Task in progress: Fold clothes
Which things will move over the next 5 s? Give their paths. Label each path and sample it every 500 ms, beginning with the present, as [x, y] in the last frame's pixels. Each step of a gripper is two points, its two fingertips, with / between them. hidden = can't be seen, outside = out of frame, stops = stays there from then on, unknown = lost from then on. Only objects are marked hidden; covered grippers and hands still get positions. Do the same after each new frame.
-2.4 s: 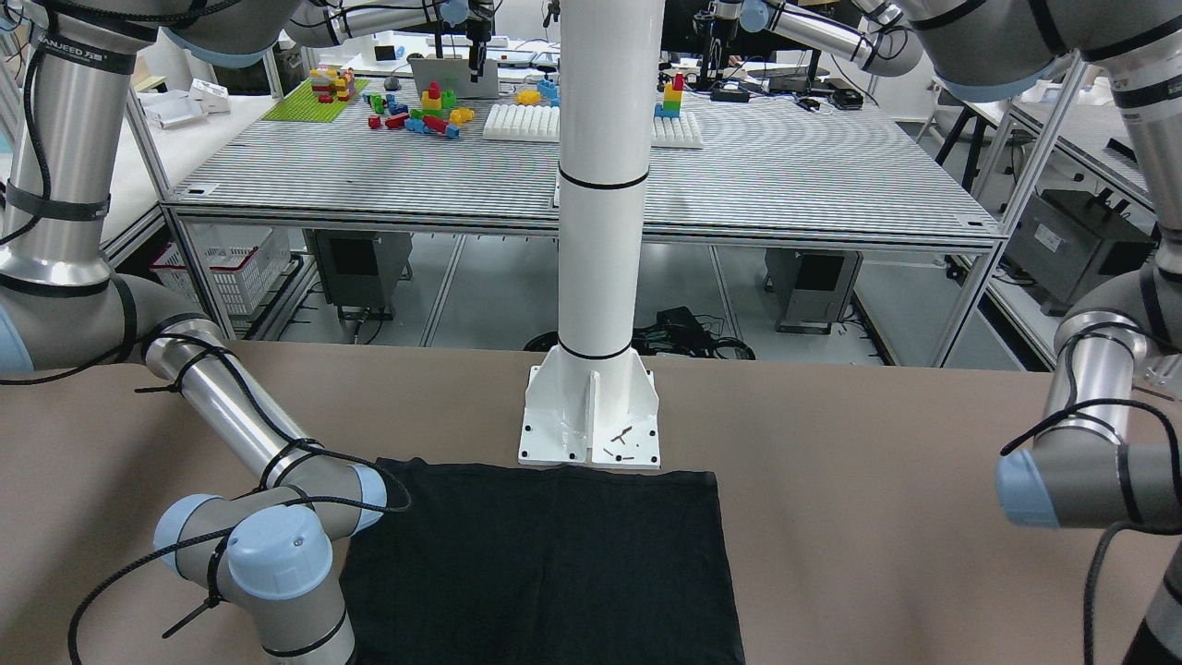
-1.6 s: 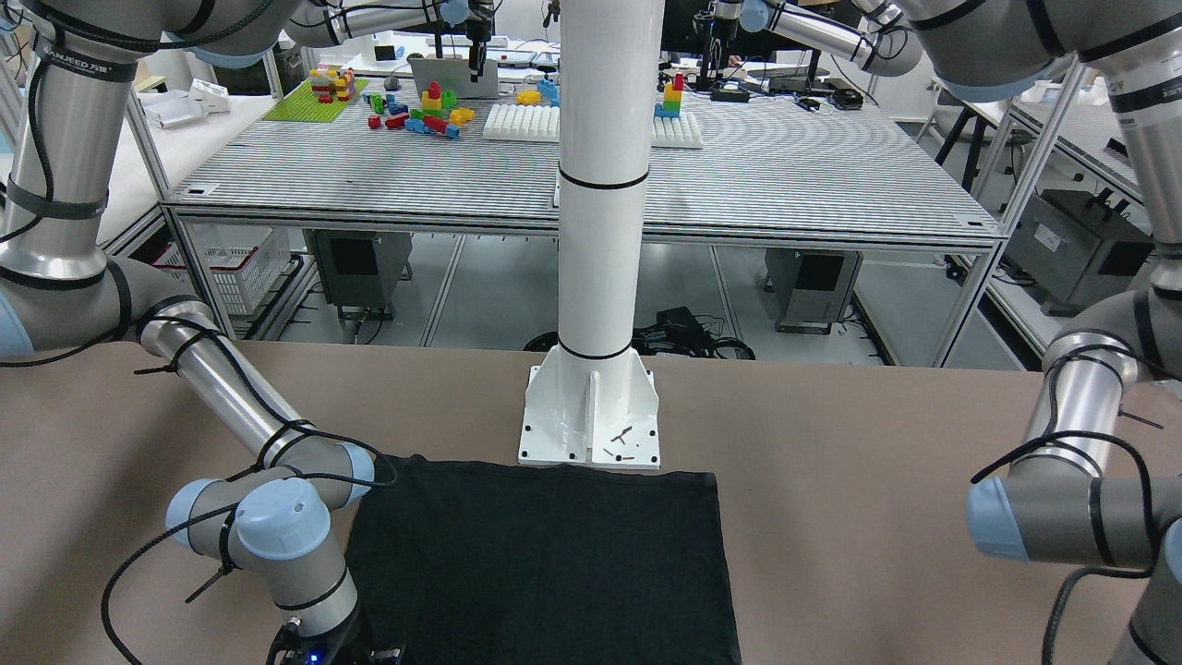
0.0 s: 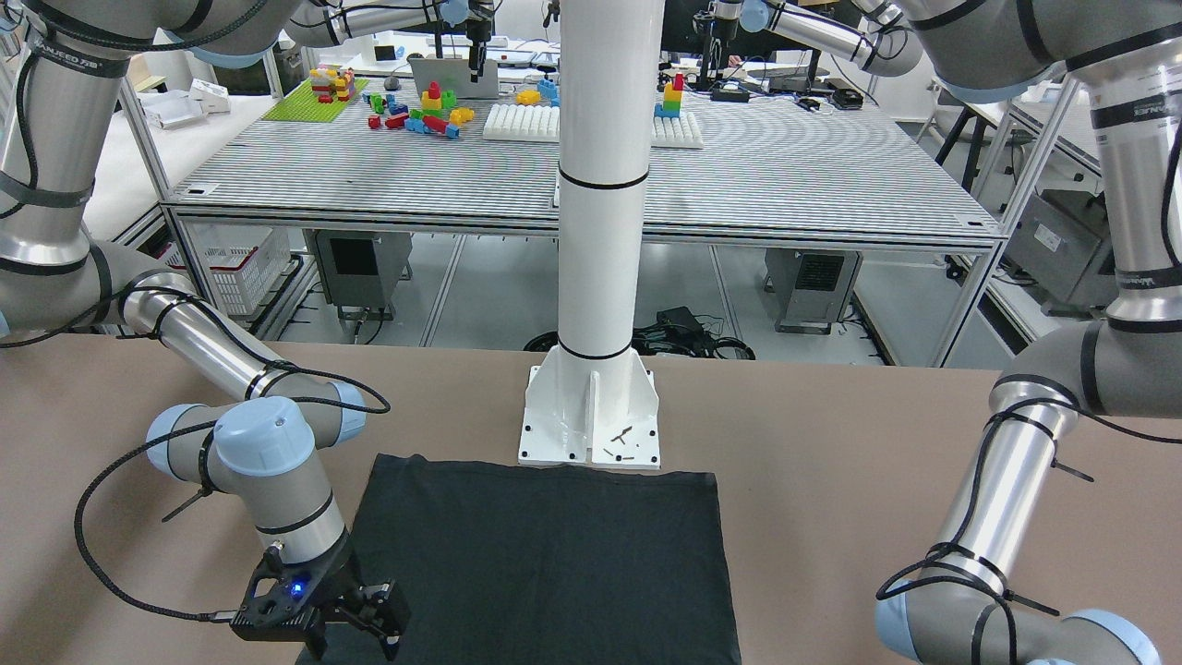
left gripper: [318, 658]/[391, 658] [319, 658]/[393, 658] [320, 658]/[394, 658] [321, 658]/[395, 658] [321, 658]/[395, 658] [321, 658]/[395, 658] [322, 657]/[395, 658] [322, 657]/[396, 658] [323, 656]/[397, 658] [325, 648]/[397, 650] [336, 583]/[394, 590]

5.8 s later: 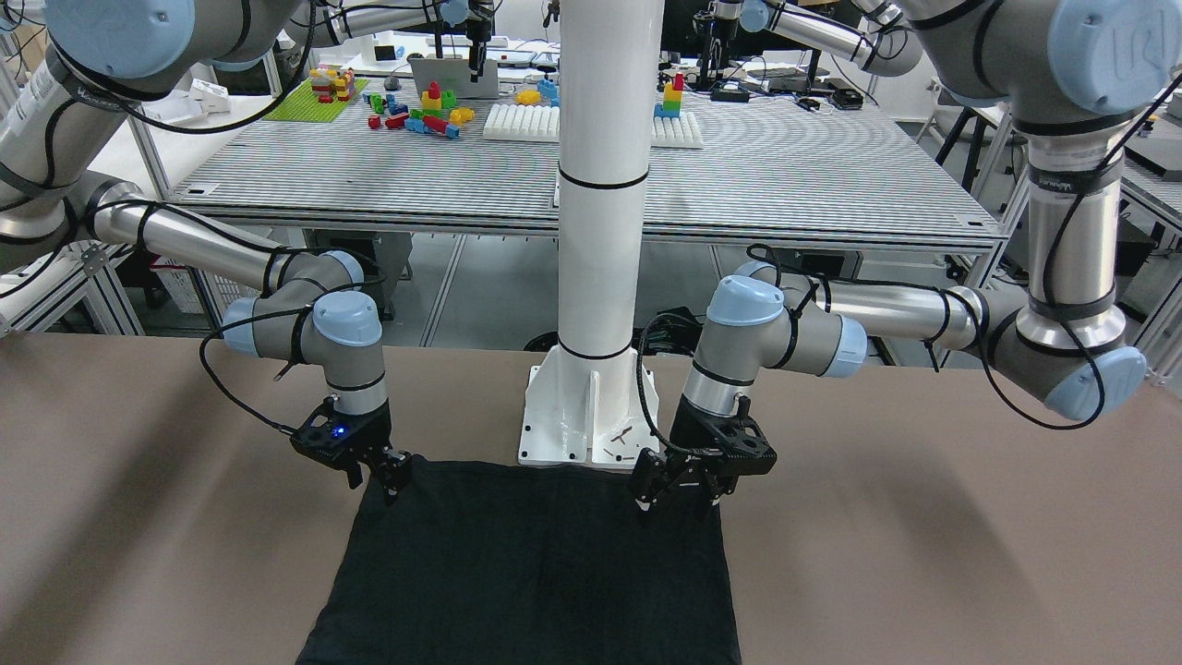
left gripper: [353, 486]/[390, 499] [361, 476]/[390, 485] [369, 467]/[390, 471] [378, 457]/[390, 458] [385, 453]/[394, 453] [391, 450]/[398, 450] stops
right gripper: [643, 510]/[715, 504] [643, 509]/[714, 504] [643, 509]/[714, 503] [643, 508]/[713, 503] [651, 514]/[720, 506] [663, 511]/[724, 503] [680, 496]/[724, 490] [696, 481]/[724, 478] [707, 472]/[725, 470] stops

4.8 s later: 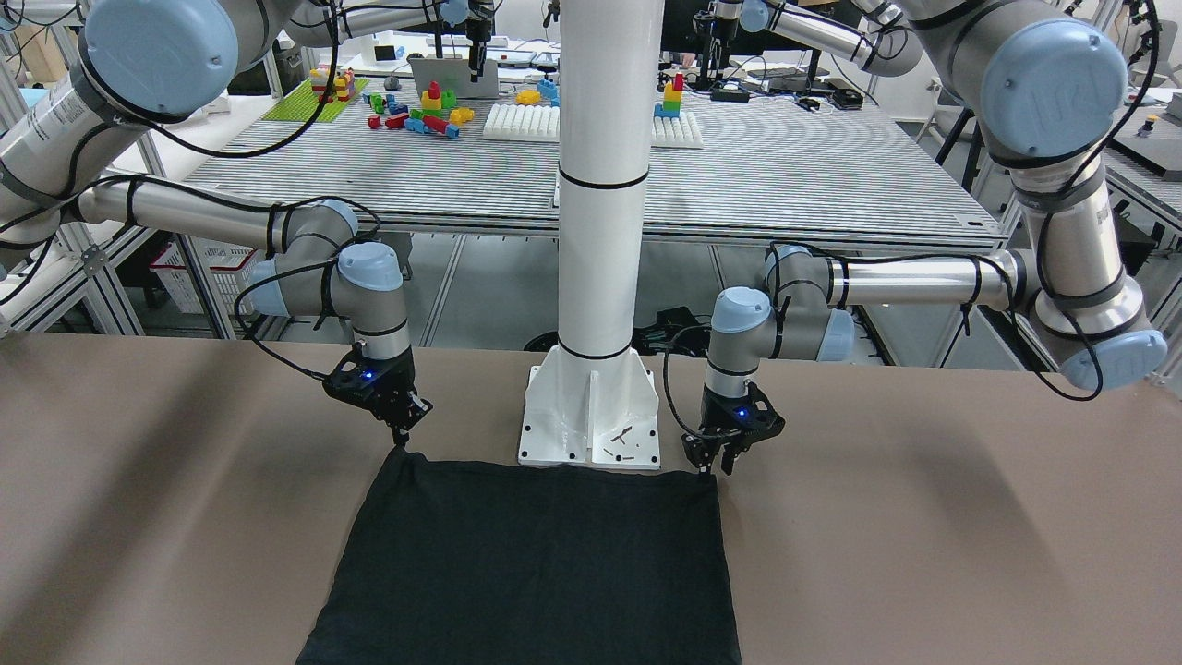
black garment: [530, 571] [530, 571] [531, 570] [531, 571] [529, 575] [524, 585] [506, 617] [487, 649] [438, 658] [380, 660] [363, 661]
left gripper: [397, 445]/[404, 445] [397, 445]/[404, 445] [395, 440]/[402, 440] [381, 448]/[389, 448] [360, 466]/[369, 466] [343, 480]/[353, 480] outside outside outside outside outside
right gripper: [704, 475]/[728, 473] [710, 478]/[720, 476] [711, 467]/[718, 466] [719, 479]/[726, 477] [731, 509]/[739, 506] [741, 532]/[750, 528] outside outside outside outside outside

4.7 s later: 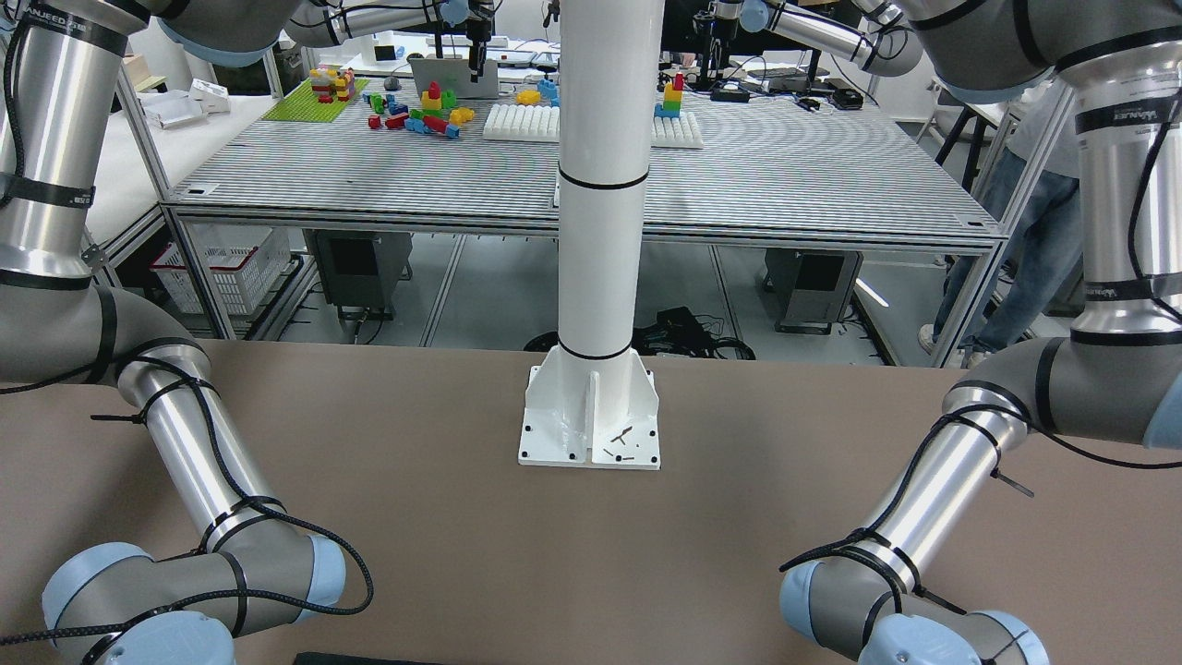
black garment: [360, 661] [364, 661] [368, 661] [371, 661] [373, 660] [380, 652] [407, 614] [432, 578] [437, 575] stops
left gripper: outside outside outside outside outside [311, 637]/[321, 634] [359, 526]/[367, 521] [404, 420]/[410, 412] [394, 431]/[419, 425] [384, 442]/[427, 438] [379, 449]/[432, 445]

